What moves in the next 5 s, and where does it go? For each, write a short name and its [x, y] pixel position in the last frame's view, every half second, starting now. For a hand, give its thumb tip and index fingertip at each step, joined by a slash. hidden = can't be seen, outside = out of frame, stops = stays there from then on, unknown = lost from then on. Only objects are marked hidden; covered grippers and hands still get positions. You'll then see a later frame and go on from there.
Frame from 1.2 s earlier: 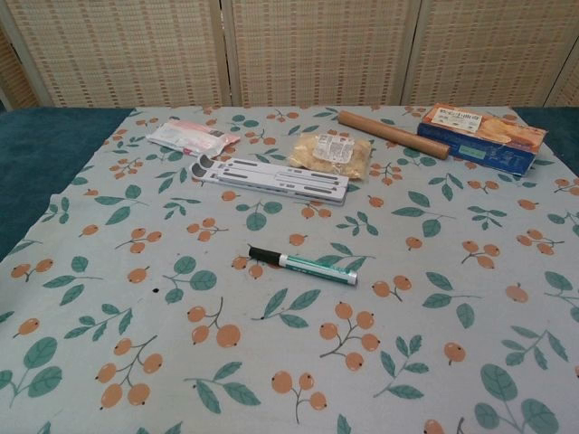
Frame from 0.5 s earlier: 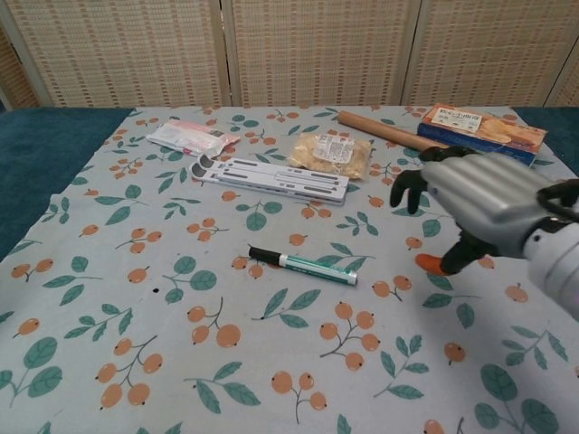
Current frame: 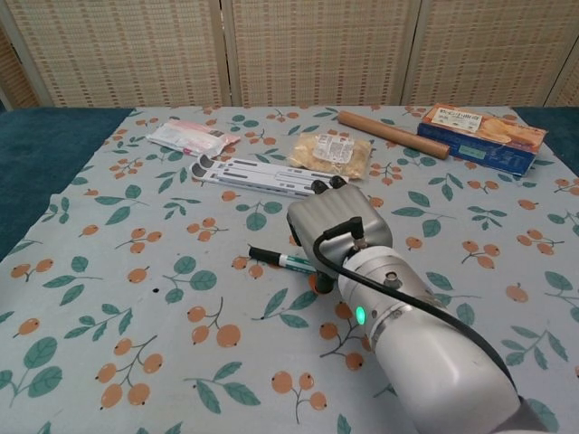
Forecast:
green and white marker: [313, 269] [312, 269] [306, 267] [300, 255] [295, 241] [292, 240] [286, 243] [281, 247] [278, 249] stops
black marker cap: [265, 256] [263, 261] [256, 264] [249, 254] [242, 241] [239, 237] [233, 238] [228, 241] [225, 244] [222, 246] [223, 239]
left robot hand: outside outside outside outside [103, 278]/[138, 232] [174, 263]/[198, 211] [201, 254]/[213, 222] [214, 252]/[222, 232] [222, 252]/[227, 236] [224, 251]/[228, 238] [225, 245]/[229, 232]
right robot hand: [314, 279]/[298, 242] [318, 280]/[306, 256] [310, 279]/[301, 259] [305, 267]/[296, 249] [301, 253]/[292, 235] [299, 251]/[291, 233] [293, 254]/[284, 237] [287, 258]/[279, 240] [283, 260]/[276, 243] stops

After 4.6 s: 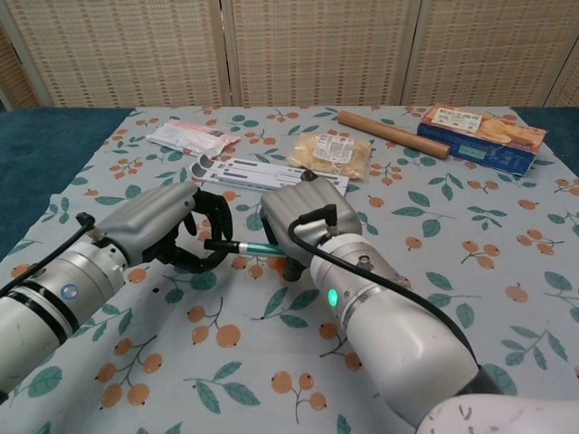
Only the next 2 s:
green and white marker: [275, 250] [276, 246] [274, 242] [265, 258] [245, 293]
black marker cap: [222, 246] [223, 238] [223, 231] [202, 242] [188, 239]
left robot hand: [224, 251]/[228, 238] [225, 243]/[230, 231] [225, 236]/[228, 225] [212, 215]/[210, 207] [189, 214]/[187, 208]
right robot hand: [280, 261]/[274, 244] [280, 258]/[274, 240] [278, 255]/[271, 235] [278, 247]/[276, 237] [299, 241]/[296, 233]

